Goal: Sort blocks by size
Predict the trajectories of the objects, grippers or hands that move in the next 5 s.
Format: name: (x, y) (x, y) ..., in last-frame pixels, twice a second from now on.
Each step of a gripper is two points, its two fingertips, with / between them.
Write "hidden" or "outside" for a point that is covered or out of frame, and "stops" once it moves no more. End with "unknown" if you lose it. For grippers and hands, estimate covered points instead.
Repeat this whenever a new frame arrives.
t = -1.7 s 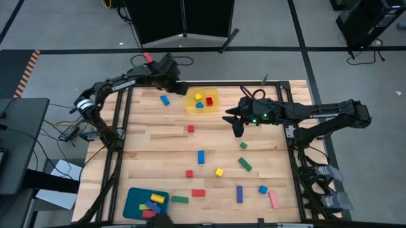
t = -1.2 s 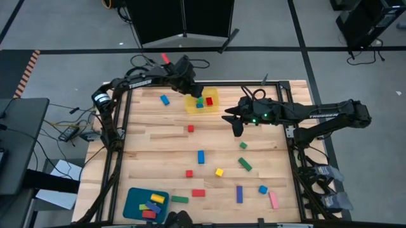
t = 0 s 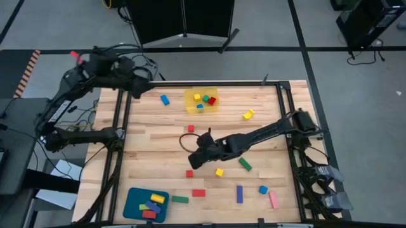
blue rectangular block: hidden hidden hidden hidden hidden (163, 181) (155, 191) (151, 204) (150, 206) (147, 213) (147, 213)
robot's left gripper: (149, 81)/(155, 86) (142, 83)/(147, 89) (141, 83)/(146, 89) (141, 82)/(146, 89) (138, 83)/(142, 90) (135, 83)/(139, 90) (135, 82)/(139, 88) (135, 79)/(139, 86) (136, 82)/(141, 88) (151, 90)/(159, 95) (167, 91)/(175, 97)
robot's right gripper: (193, 156)/(201, 152) (192, 156)/(205, 153) (196, 157)/(209, 153) (196, 161)/(207, 158) (191, 168)/(196, 165) (166, 189)/(168, 184) (155, 198)/(156, 193) (153, 211)/(156, 206) (148, 209)/(154, 198) (174, 158)/(180, 149) (198, 128)/(204, 120)

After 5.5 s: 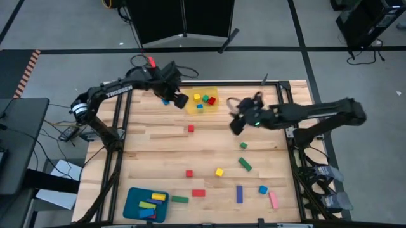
red cube: (191, 129) (191, 129) (191, 129) (191, 129) (191, 129) (192, 129) (192, 129) (192, 129) hidden (190, 105) (190, 105)
robot's left gripper: (176, 102)/(185, 107) (186, 123)/(196, 127) (190, 129)/(202, 131) (192, 127)/(204, 130) (186, 125)/(199, 128) (186, 127)/(198, 130) (188, 128)/(197, 130) (190, 127)/(195, 129) (195, 106)/(200, 108) (189, 97)/(199, 102) (182, 85)/(192, 91)
robot's right gripper: (231, 113)/(237, 107) (248, 97)/(255, 91) (247, 97)/(253, 91) (247, 99)/(252, 92) (247, 99)/(252, 92) (246, 98)/(251, 91) (246, 97)/(251, 90) (246, 96)/(251, 90) (245, 96)/(250, 90) (235, 104)/(240, 99) (251, 115)/(259, 115)

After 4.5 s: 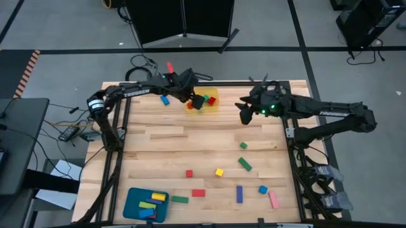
yellow arch block: hidden hidden (248, 114) (248, 114) (248, 114) (248, 114) hidden hidden (207, 101) (202, 98) (200, 99)
robot's left gripper: (189, 97)/(199, 102) (182, 85)/(192, 91) (181, 91)/(190, 97) (177, 89)/(185, 95) (176, 88)/(185, 95) (176, 88)/(185, 95) (176, 88)/(185, 94) (176, 88)/(185, 95) (176, 88)/(186, 94) (168, 88)/(178, 95) (158, 100)/(169, 103)
robot's right gripper: (235, 104)/(240, 99) (251, 115)/(259, 115) (243, 114)/(255, 113) (246, 110)/(256, 109) (246, 115)/(256, 115) (248, 114)/(251, 114) (246, 115)/(247, 115) (238, 117)/(239, 116) (218, 103)/(219, 102) (204, 94)/(211, 93) (209, 84)/(217, 82)

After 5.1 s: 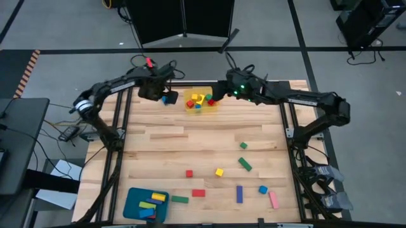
robot's left gripper: (157, 101)/(168, 103) (163, 100)/(174, 99) (162, 101)/(173, 101) (165, 97)/(176, 96) (163, 96)/(173, 95) (156, 77)/(165, 80) (153, 91)/(161, 93) (159, 95)/(168, 95) (164, 92)/(171, 93) (180, 84)/(185, 84) (173, 85)/(173, 85)
robot's right gripper: (211, 85)/(218, 82) (215, 94)/(222, 90) (214, 96)/(221, 91) (213, 97)/(220, 92) (212, 101)/(218, 95) (212, 104)/(217, 97) (212, 104)/(217, 98) (212, 101)/(218, 95) (212, 99)/(217, 93) (218, 93)/(223, 87) (228, 85)/(234, 80)

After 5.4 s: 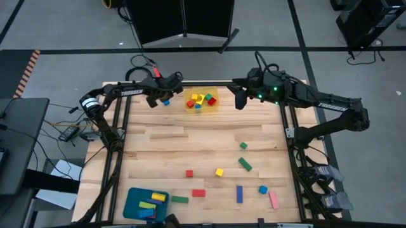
robot's left gripper: (167, 95)/(168, 95) (164, 101)/(168, 98) (164, 108)/(173, 101) (162, 107)/(171, 101) (162, 107)/(171, 100) (162, 106)/(170, 100) (162, 107)/(169, 102) (163, 108)/(169, 104) (162, 107)/(168, 104) (161, 104)/(168, 101) (159, 102)/(166, 100)
robot's right gripper: (227, 86)/(232, 80) (226, 90)/(230, 83) (225, 92)/(229, 86) stops

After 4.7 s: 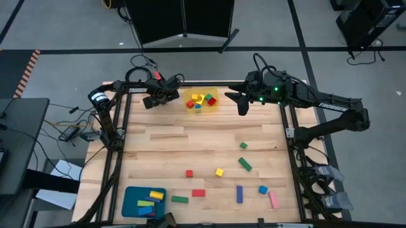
short blue block: hidden hidden hidden hidden hidden hidden (167, 140) (151, 173) (141, 186) (140, 193) (140, 197)
robot's left gripper: (159, 102)/(166, 100) (160, 102)/(167, 100) (162, 102)/(166, 101) (169, 108)/(173, 107) (168, 106)/(173, 106) (169, 100)/(174, 101) (165, 146)/(167, 150) (146, 176)/(147, 180) (135, 186)/(135, 192) (130, 192)/(130, 197) (135, 198)/(135, 206)
robot's right gripper: (225, 94)/(229, 87) (225, 94)/(229, 87) (225, 94)/(229, 87) (225, 93)/(229, 87) (225, 93)/(229, 87) (217, 104)/(221, 97) (208, 105)/(213, 101) (202, 100)/(207, 97) (199, 105)/(202, 99) (198, 104)/(200, 98) (194, 104)/(196, 98)

